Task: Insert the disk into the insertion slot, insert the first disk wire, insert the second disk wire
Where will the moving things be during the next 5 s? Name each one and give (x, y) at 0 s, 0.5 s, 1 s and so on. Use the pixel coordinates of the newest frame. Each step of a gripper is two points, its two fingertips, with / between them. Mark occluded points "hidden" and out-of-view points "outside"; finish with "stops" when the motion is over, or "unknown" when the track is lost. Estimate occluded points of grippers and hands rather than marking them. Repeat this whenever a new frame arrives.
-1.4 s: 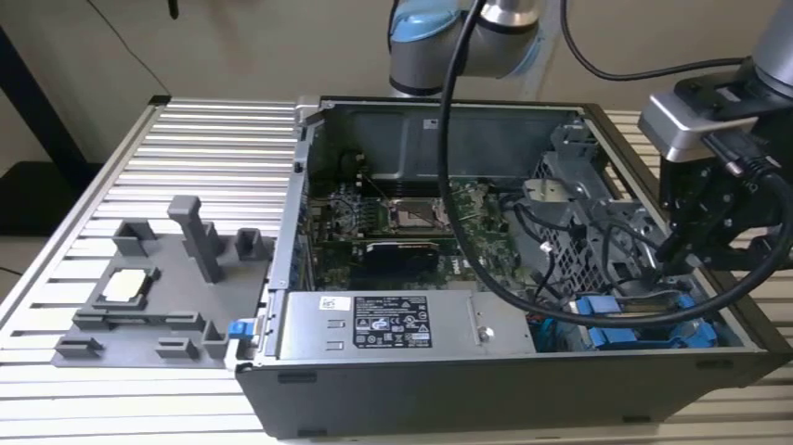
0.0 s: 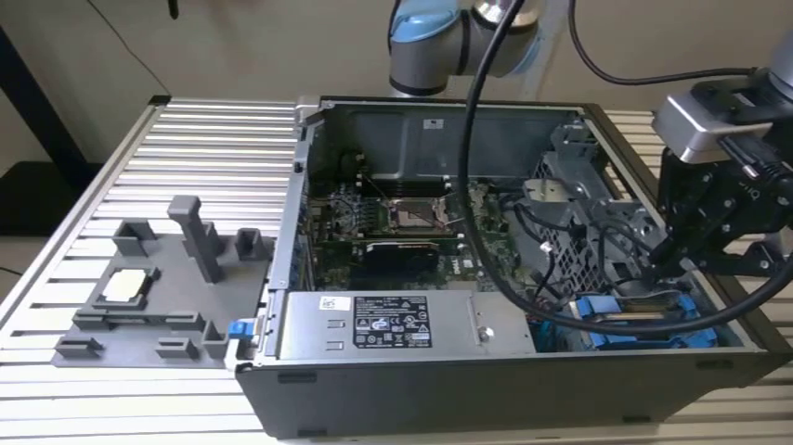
gripper: (662, 261)/(668, 269) (660, 263)/(666, 272) (662, 266)/(668, 275) (663, 270)/(668, 279) (661, 274)/(667, 283) (660, 275)/(666, 284) (659, 276)/(664, 285) (656, 279)/(662, 288) (656, 282)/(662, 290) stops

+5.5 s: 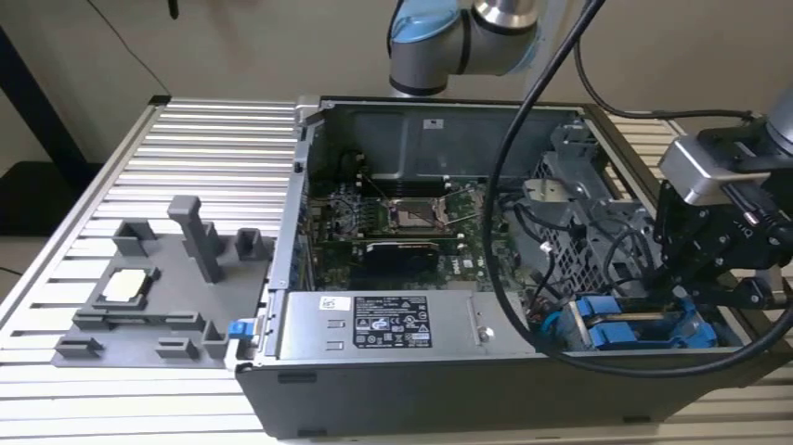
gripper: (655, 287)/(661, 295) (653, 290)/(659, 298) (653, 291)/(658, 299) (651, 287)/(661, 303) (658, 280)/(668, 296) (668, 269)/(679, 285) (677, 259)/(688, 275) (682, 252)/(694, 269) (682, 251)/(693, 267) (670, 236)/(681, 251) (660, 221)/(670, 235)

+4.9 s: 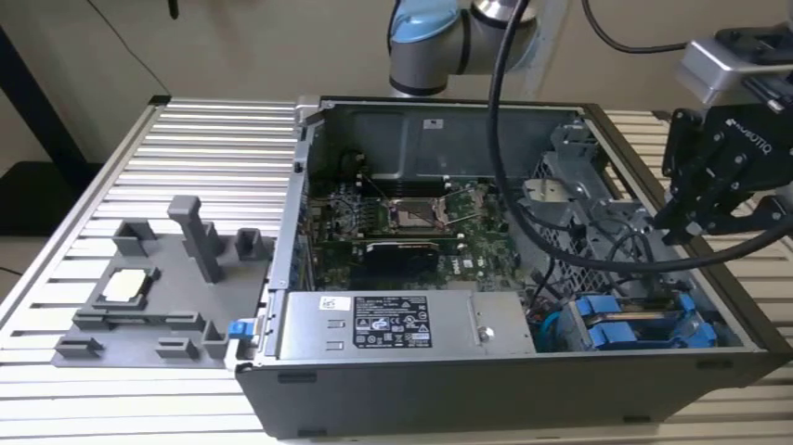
gripper: (662, 224)/(672, 238) (651, 216)/(661, 230) (634, 214)/(643, 228) (612, 213)/(621, 227) (597, 209)/(605, 223) (591, 210)/(599, 223) (583, 212)/(591, 224) (572, 214)/(580, 226) (566, 216)/(574, 229) stops

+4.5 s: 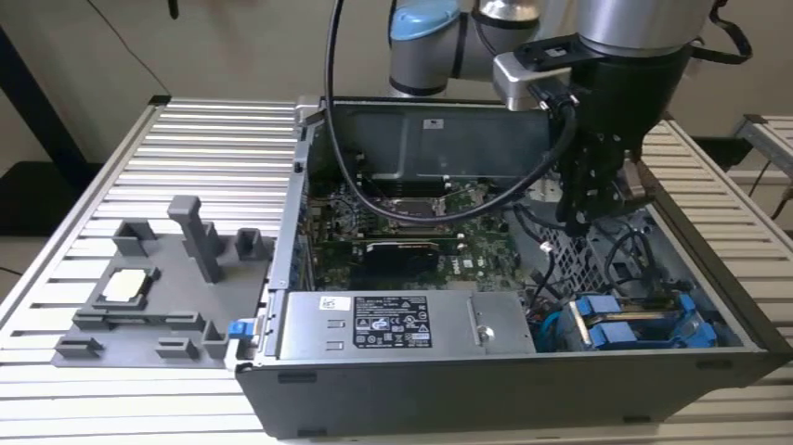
black disk wire with white tag: (543, 235) (543, 235) (543, 235) (543, 235) (543, 235) (544, 234) (545, 234) (545, 234) (548, 235) (553, 237) (558, 239)
gripper: (569, 218)/(577, 231) (568, 220)/(576, 232) (568, 221)/(576, 233) (568, 223)/(576, 235) (568, 223)/(576, 235) (570, 226)/(574, 232) (570, 226)/(574, 232) (570, 227)/(574, 231) (571, 228)/(574, 232) (576, 233)/(579, 238) (582, 241)/(586, 246)

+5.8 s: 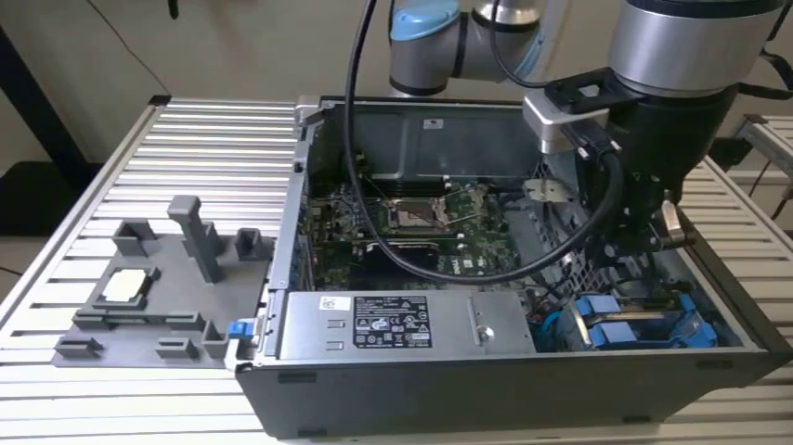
black disk wire with white tag: (569, 244) (575, 246) (581, 249) (585, 251) (585, 251) (584, 251) (585, 251) (587, 253) (589, 254) stops
gripper: (598, 254)/(602, 260) (609, 260)/(613, 265) (620, 266)/(624, 271) (626, 269)/(630, 275) (625, 268)/(629, 273) (621, 260)/(624, 266) (621, 268)/(624, 273) (627, 274)/(631, 280) (635, 278)/(639, 284) stops

